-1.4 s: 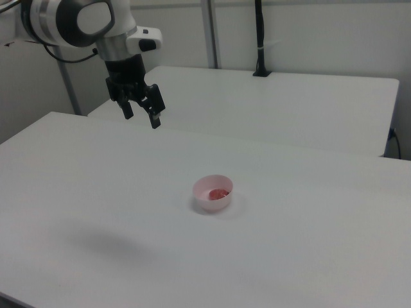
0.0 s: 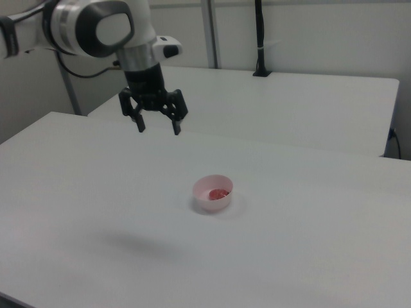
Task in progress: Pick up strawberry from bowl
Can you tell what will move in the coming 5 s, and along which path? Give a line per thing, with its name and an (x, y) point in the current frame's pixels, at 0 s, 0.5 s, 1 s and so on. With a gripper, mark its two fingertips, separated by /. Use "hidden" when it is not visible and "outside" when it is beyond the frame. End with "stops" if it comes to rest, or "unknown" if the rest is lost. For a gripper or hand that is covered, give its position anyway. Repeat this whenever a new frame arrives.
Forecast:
pink bowl: (213, 193) (213, 193) (213, 193) (214, 193) (217, 192) (219, 190) stops
gripper: (178, 133)/(146, 131) (211, 154)/(181, 153) (229, 182)/(205, 179) (229, 197)/(205, 193) (223, 200)/(212, 199) (222, 199)/(214, 198) (224, 195)/(218, 194) (231, 196)/(214, 192) (235, 196)/(215, 187) (235, 198)/(221, 191) (235, 199)/(230, 197)

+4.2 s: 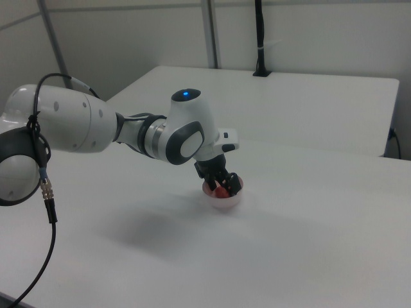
red strawberry: (222, 193) hidden hidden hidden hidden hidden hidden (303, 196) stops
gripper: (235, 199)/(216, 190) (235, 199)/(225, 194) (234, 198)/(231, 196) (237, 192)/(235, 191) (263, 184)/(261, 183) (295, 192)/(292, 190) (309, 204)/(301, 199) (313, 185)/(291, 171) (268, 150)/(245, 138) (195, 114)/(171, 103) (154, 124)/(129, 118)

